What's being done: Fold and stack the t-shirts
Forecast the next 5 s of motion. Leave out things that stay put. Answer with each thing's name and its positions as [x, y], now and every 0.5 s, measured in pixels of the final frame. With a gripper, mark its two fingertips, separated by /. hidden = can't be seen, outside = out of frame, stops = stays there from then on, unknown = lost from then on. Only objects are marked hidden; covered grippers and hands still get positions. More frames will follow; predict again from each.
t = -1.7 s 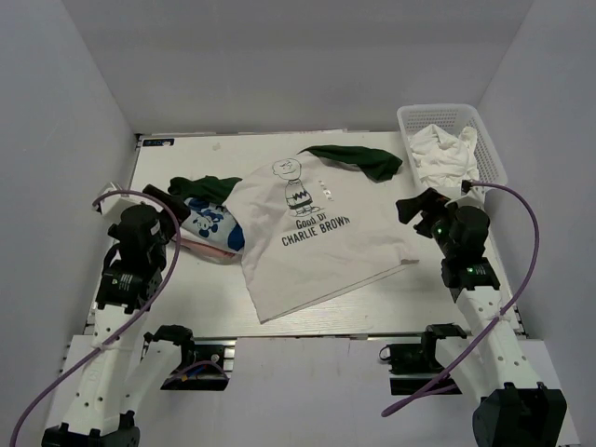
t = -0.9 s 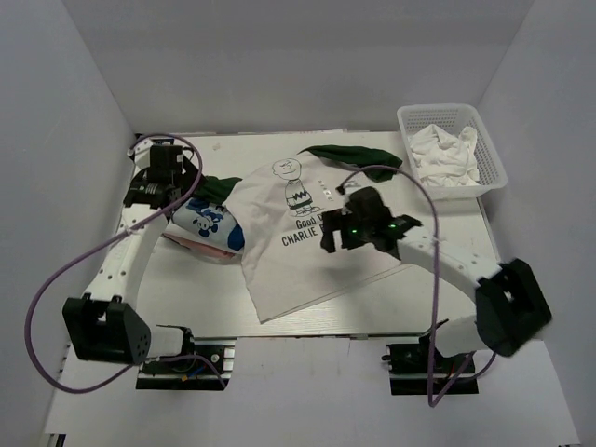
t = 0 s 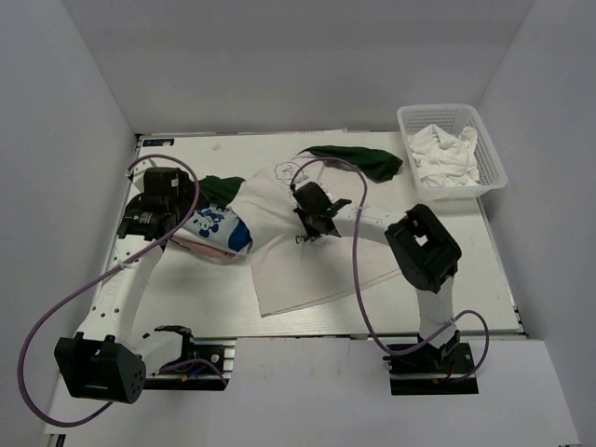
white Charlie Brown t-shirt with green sleeves: [316, 221] [339, 240] [362, 260] [369, 265] [369, 265] [369, 265] [369, 265] [369, 265] [361, 253] [346, 227] [346, 227]
stack of folded t-shirts with blue Mickey shirt on top: [219, 222] [219, 222] [219, 222] [208, 210] [188, 189] [169, 169] [163, 166] stops
robot's left gripper: [176, 219]/[200, 198] [180, 219]/[204, 199] [189, 219]/[213, 200] [202, 224]/[226, 209] [183, 206]/[205, 191] [152, 172]/[173, 159] [166, 161]/[190, 148] [247, 225]/[272, 220] [260, 234]/[260, 234] [238, 219]/[238, 219] [235, 222]/[235, 222]
robot's right gripper: [314, 227]/[314, 227] [367, 263]/[367, 263] [381, 284]/[410, 291] [356, 243]/[384, 245] [356, 233]/[384, 235] [356, 230]/[384, 232] [358, 233]/[386, 237] [367, 246]/[395, 252] [346, 209]/[370, 210] [309, 173]/[331, 167] [322, 181]/[348, 177]

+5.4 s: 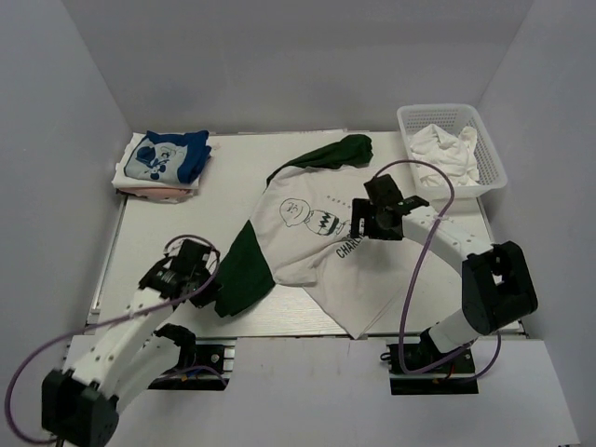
white Charlie Brown t-shirt with green sleeves: [322, 235] [322, 235] [322, 235] [303, 235] [297, 231] [296, 231] [295, 230] [296, 228] [302, 229] [308, 230] [310, 230]
robot's left gripper: [219, 295]/[219, 295] [235, 208]/[262, 197] [259, 186]/[280, 187] [239, 195]/[239, 195] [202, 212]/[227, 203] [231, 151]/[257, 152] [241, 149]/[258, 151] [231, 130]/[242, 128] [227, 139]/[251, 134] [203, 229]/[229, 214] [208, 301]/[228, 285]
robot's right gripper: [355, 235]/[383, 237] [374, 219]/[401, 226] [387, 235]/[414, 243] [371, 227]/[397, 231] [351, 190]/[376, 190] [359, 226]/[386, 226] [364, 253]/[388, 253] [385, 253]/[387, 253] [396, 252]/[400, 254] [371, 224]/[398, 227] [363, 233]/[390, 235]

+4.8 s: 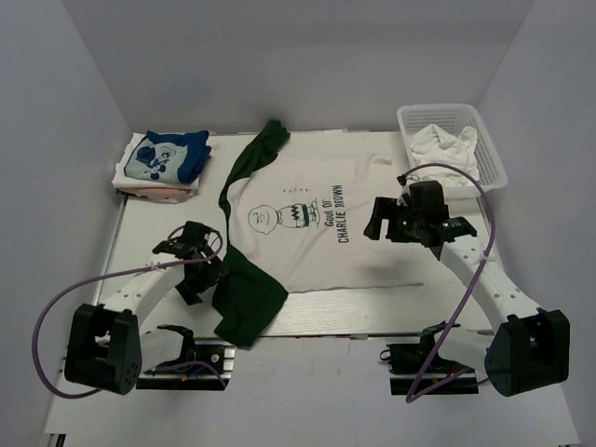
white Charlie Brown t-shirt with green sleeves: [310, 230] [309, 230] [301, 231] [298, 233] [298, 234] [298, 234] [297, 234] [307, 232] [321, 231] stops
robot's left gripper: [202, 300]/[225, 283] [224, 291]/[224, 291] [203, 270]/[203, 270] [209, 294]/[209, 294] [219, 285]/[219, 285] [221, 283]/[221, 283] [223, 286]/[223, 286] [242, 273]/[242, 273] [288, 287]/[296, 286] [251, 237]/[281, 232] [244, 233]/[262, 230]
robot's right gripper: [365, 232]/[391, 233] [363, 234]/[389, 236] [363, 243]/[389, 245] [320, 224]/[345, 221] [232, 194]/[254, 187] [208, 207]/[229, 209] [217, 220]/[217, 220] [255, 183]/[255, 183] [309, 224]/[314, 225] [320, 219]/[343, 220] [358, 241]/[384, 247]

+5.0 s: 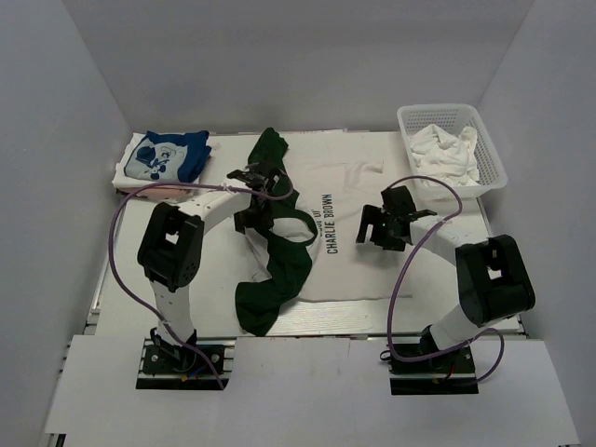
white Charlie Brown t-shirt with green sleeves: [321, 231] [314, 230] [310, 230] [310, 229] [312, 223] [312, 200] [312, 201] [312, 202] stops
robot's left gripper: [244, 232]/[262, 230] [201, 232]/[205, 230] [181, 237]/[201, 221] [239, 281]/[262, 270] [261, 279]/[282, 270] [256, 231]/[283, 224] [215, 260]/[242, 248] [225, 256]/[245, 249] [224, 253]/[246, 245] [235, 253]/[249, 249] [242, 259]/[242, 259]
robot's right gripper: [358, 241]/[384, 247] [364, 234]/[389, 242] [367, 236]/[392, 244] [377, 255]/[403, 263] [372, 241]/[397, 250] [370, 219]/[395, 228] [380, 220]/[407, 230] [395, 232]/[422, 242] [397, 238]/[425, 249] [398, 240]/[426, 251] [403, 247]/[429, 260]

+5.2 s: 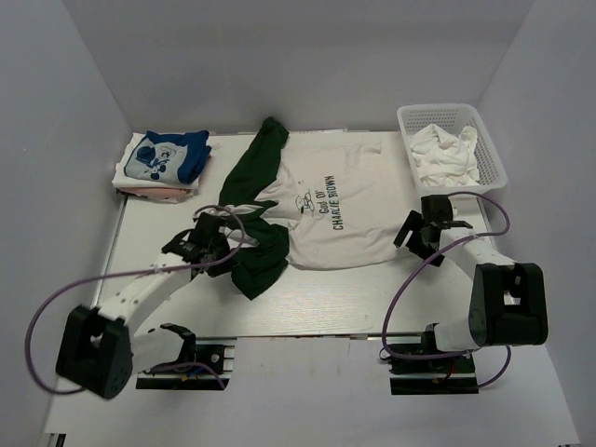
white Charlie Brown t-shirt with green sleeves: [311, 208] [312, 200] [312, 196] [313, 216] [312, 249] [313, 273] [311, 271] [309, 258] [307, 246] [307, 236] [306, 233]
robot's left gripper: [234, 268]/[234, 268] [242, 261]/[242, 261] [211, 176]/[211, 176] [28, 115]/[28, 115] [17, 66]/[17, 66] [224, 141]/[248, 139] [217, 161]/[244, 157] [227, 204]/[253, 200] [237, 171]/[262, 168] [233, 155]/[257, 150] [240, 273]/[264, 264]
robot's right gripper: [399, 246]/[424, 259] [402, 256]/[402, 256] [439, 174]/[439, 174] [571, 114]/[571, 114] [542, 103]/[542, 103] [394, 194]/[398, 195] [369, 193]/[395, 198] [364, 225]/[390, 229] [359, 179]/[383, 183] [359, 169]/[384, 173] [373, 195]/[399, 203]

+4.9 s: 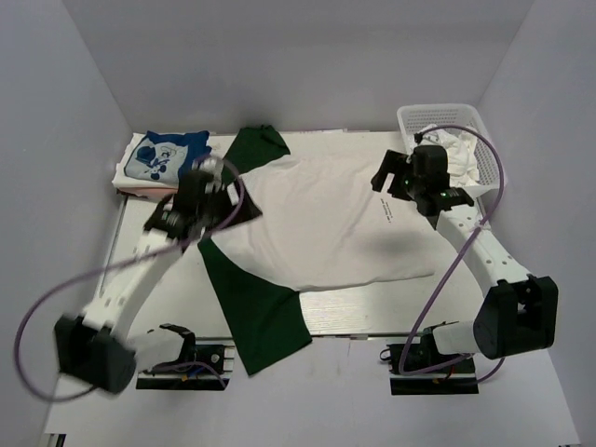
white Charlie Brown t-shirt with green sleeves: [306, 233] [306, 233] [306, 233] [307, 233] [308, 230] [308, 226] [307, 220] [303, 207] [299, 198] stops
robot's left gripper: [233, 223]/[260, 214] [240, 338]/[265, 325] [234, 357]/[263, 353] [249, 352]/[249, 352] [271, 342]/[271, 342] [289, 302]/[289, 302] [271, 258]/[271, 258] [260, 208]/[260, 208] [240, 176]/[253, 167] [229, 200]/[250, 184] [233, 231]/[253, 216]
robot's right gripper: [373, 180]/[400, 187] [377, 205]/[404, 213] [386, 209]/[412, 220] [402, 239]/[428, 253] [399, 277]/[420, 289] [404, 279]/[404, 279] [400, 266]/[400, 266] [399, 235]/[399, 235] [388, 193]/[398, 197] [366, 202]/[393, 208] [359, 221]/[385, 227]

